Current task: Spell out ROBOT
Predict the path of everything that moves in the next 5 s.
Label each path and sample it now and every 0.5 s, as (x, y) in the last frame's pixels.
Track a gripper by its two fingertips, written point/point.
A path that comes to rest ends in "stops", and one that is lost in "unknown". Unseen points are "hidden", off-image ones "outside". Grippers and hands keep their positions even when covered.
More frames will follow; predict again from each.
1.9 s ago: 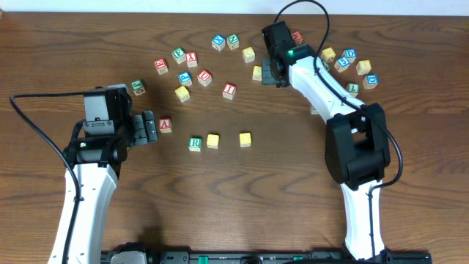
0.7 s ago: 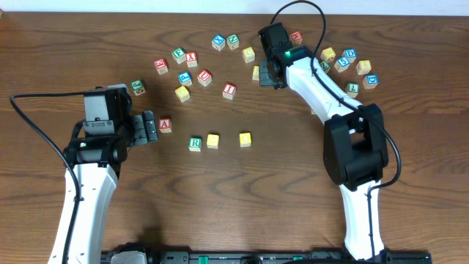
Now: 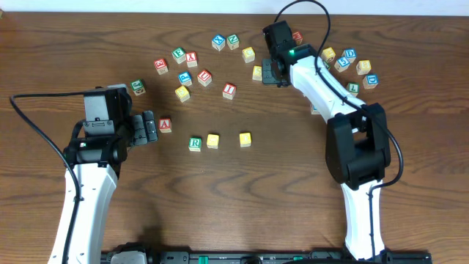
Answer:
robot's right gripper: (278, 73)/(278, 73) (278, 75)/(278, 75) (278, 76)/(278, 76) (277, 78)/(277, 78) (273, 89)/(273, 89) (272, 89)/(272, 89) (257, 93)/(269, 91) (253, 92)/(266, 90) (249, 74)/(271, 72) (253, 62)/(278, 63) (262, 59)/(287, 63)

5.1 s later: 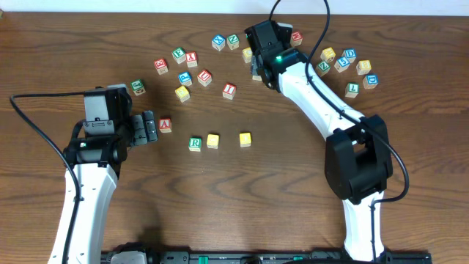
robot's right gripper: (264, 59)/(289, 63) (267, 69)/(289, 73) (267, 71)/(289, 75) (266, 72)/(287, 75) (268, 71)/(289, 75) (269, 77)/(290, 80) (265, 73)/(285, 77) (263, 71)/(283, 74) (267, 74)/(286, 77) stops

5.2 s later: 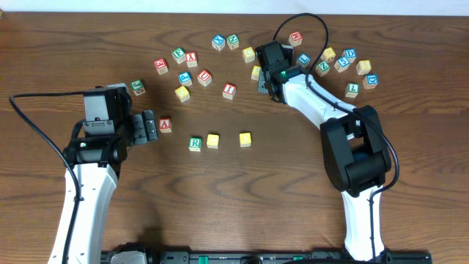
robot's right gripper: (269, 80)/(285, 82) (270, 71)/(287, 73) (269, 65)/(283, 67) (277, 68)/(286, 69) (277, 70)/(287, 70) (275, 63)/(281, 64) (283, 72)/(288, 73) (281, 61)/(286, 61) (278, 63)/(280, 63) (276, 71)/(276, 71) (274, 74)/(274, 74)

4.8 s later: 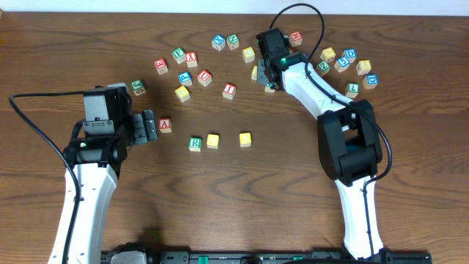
robot's right gripper: (274, 72)/(274, 72) (269, 78)/(269, 78) (260, 75)/(279, 75) (263, 61)/(282, 61) (260, 68)/(286, 67) (255, 76)/(280, 75) (255, 74)/(280, 73) (253, 63)/(277, 63) (257, 82)/(276, 81) (267, 71)/(286, 71) (268, 83)/(286, 84)

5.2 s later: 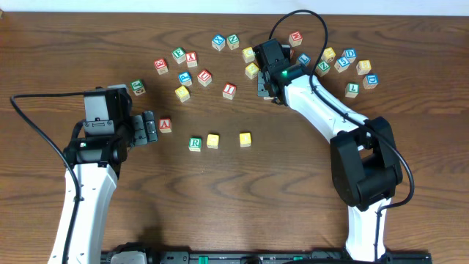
robot's right gripper: (268, 83)/(285, 83) (266, 93)/(283, 93) (264, 87)/(279, 87) (266, 87)/(280, 87) (268, 87)/(280, 87) (265, 87)/(279, 86) (262, 91)/(273, 90) stops

